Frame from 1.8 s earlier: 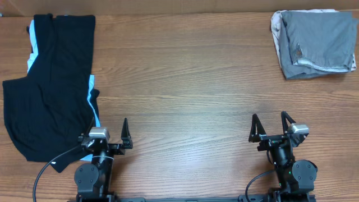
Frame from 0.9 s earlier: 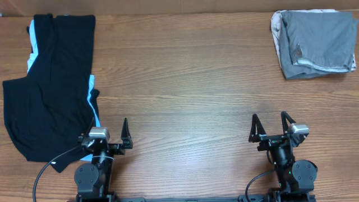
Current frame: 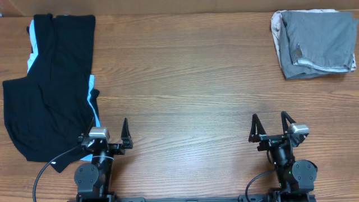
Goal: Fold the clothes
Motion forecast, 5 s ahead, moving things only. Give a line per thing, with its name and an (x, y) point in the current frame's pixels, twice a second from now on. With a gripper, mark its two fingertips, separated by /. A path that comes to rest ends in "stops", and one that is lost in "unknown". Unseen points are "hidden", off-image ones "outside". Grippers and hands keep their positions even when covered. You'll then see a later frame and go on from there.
robot's left gripper: (95, 118)/(125, 119) (95, 118)/(125, 119) (95, 118)/(125, 119) (95, 118)/(125, 119) (95, 118)/(125, 119) (95, 118)/(125, 119) (95, 118)/(125, 119) (95, 118)/(125, 119) (93, 116)/(124, 117) (75, 104)/(112, 104) (81, 81)/(116, 82)
robot's right gripper: (255, 115)/(282, 113) (255, 115)/(282, 113) (255, 115)/(282, 113) (255, 115)/(282, 113) (255, 115)/(282, 113) (255, 115)/(282, 113) (255, 115)/(282, 113) (255, 115)/(282, 113) (253, 115)/(280, 112) (263, 105)/(297, 96) (246, 76)/(273, 76)

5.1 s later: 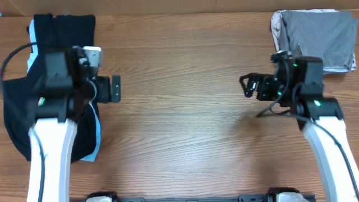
black t-shirt: (52, 93) (53, 92) (53, 92) (53, 91) (63, 76) (117, 69) (165, 73) (198, 80) (202, 83) stops
robot's left gripper: (86, 81)/(118, 83) (67, 102)/(86, 97) (71, 116)/(82, 112) (83, 106)/(83, 106) (112, 56)/(112, 56) (172, 37)/(172, 37) (212, 28)/(212, 28) (240, 31)/(257, 45) (187, 16)/(212, 26) (157, 35)/(176, 38) (161, 48)/(177, 50)
robot's right gripper: (241, 81)/(265, 82) (234, 89)/(253, 91) (234, 91)/(252, 94) (235, 90)/(252, 93) (235, 91)/(249, 93) (246, 89)/(260, 92) (246, 90)/(261, 93) (275, 90)/(289, 99) (275, 89)/(290, 98) (265, 90)/(281, 98) (266, 90)/(282, 98)

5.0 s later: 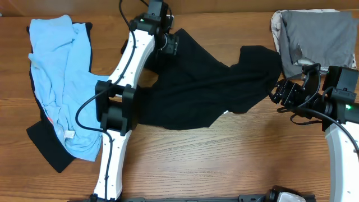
black t-shirt: (199, 83) (199, 83) (195, 82) (192, 83) (190, 83) (189, 83) (189, 83) (190, 83) (191, 83) (194, 84) (196, 84)
robot's left gripper: (161, 48)/(177, 50) (171, 56)/(171, 57) (140, 43)/(140, 43) (134, 37)/(134, 37) (134, 37)/(134, 37) (128, 46)/(128, 46) (137, 75)/(137, 75) (124, 57)/(149, 55) (113, 22)/(142, 19) (106, 21)/(136, 19) (106, 23)/(136, 21)
robot's right gripper: (266, 90)/(282, 98) (266, 90)/(282, 98) (256, 91)/(270, 96) (233, 96)/(245, 99) (233, 107)/(234, 107) (252, 100)/(252, 100) (261, 85)/(261, 85) (231, 88)/(241, 90) (201, 113)/(215, 112) (208, 119)/(221, 119) (237, 116)/(242, 117)

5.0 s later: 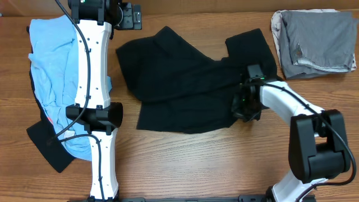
black t-shirt: (196, 84) (200, 84) (205, 84) (209, 84) (209, 84) (209, 84) (208, 84) (207, 83) (207, 82) (210, 82) (202, 80)
robot's left gripper: (106, 23)/(136, 21) (111, 38)/(139, 37) (120, 64)/(145, 63) (129, 61)/(150, 61) (141, 67)/(160, 69) (141, 72)/(153, 73) (145, 74)/(145, 74) (141, 49)/(143, 49) (140, 49)/(141, 49) (128, 39)/(128, 39) (105, 33)/(105, 33)
robot's right gripper: (237, 116)/(242, 117) (275, 110)/(278, 112) (261, 97)/(271, 104) (253, 94)/(264, 101) (253, 93)/(264, 100) (253, 93)/(264, 100) (254, 94)/(263, 100) (242, 95)/(252, 99) (234, 97)/(245, 101) (216, 121)/(227, 124) (213, 134)/(224, 137)

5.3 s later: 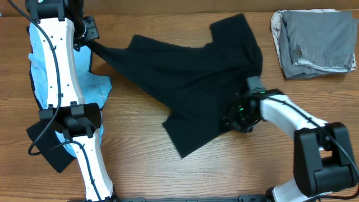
black t-shirt: (196, 77) (199, 73) (199, 73) (199, 73) (199, 73) (198, 70) (210, 41) (204, 67) (195, 94) (195, 46) (201, 9)
robot's left gripper: (89, 44)/(89, 43) (111, 62)/(111, 62) (112, 59)/(112, 59) (113, 57)/(113, 57) (112, 57)/(113, 57) (111, 55)/(111, 55) outside outside (44, 15)/(44, 15) outside outside
robot's right gripper: (224, 122)/(233, 127) (248, 97)/(257, 103) (212, 103)/(226, 105) (201, 133)/(222, 133) (209, 136)/(221, 137) (227, 131)/(227, 131) (312, 37)/(312, 37) outside outside outside outside

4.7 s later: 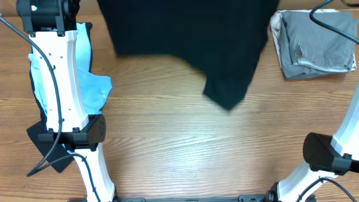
black t-shirt: (196, 20) (205, 2) (195, 32) (205, 32) (208, 53) (210, 48) (213, 34) (215, 20) (198, 42) (194, 49) (189, 74)
robot's left gripper: outside outside (103, 36)/(103, 36) (90, 19)/(91, 19) outside outside outside outside (90, 32)/(90, 32) (93, 60)/(93, 60) (99, 98)/(99, 98)
robot's right gripper: outside outside (294, 24)/(294, 24) (324, 13)/(324, 13) outside outside outside outside (302, 29)/(302, 29) (307, 55)/(307, 55) (284, 124)/(284, 124)

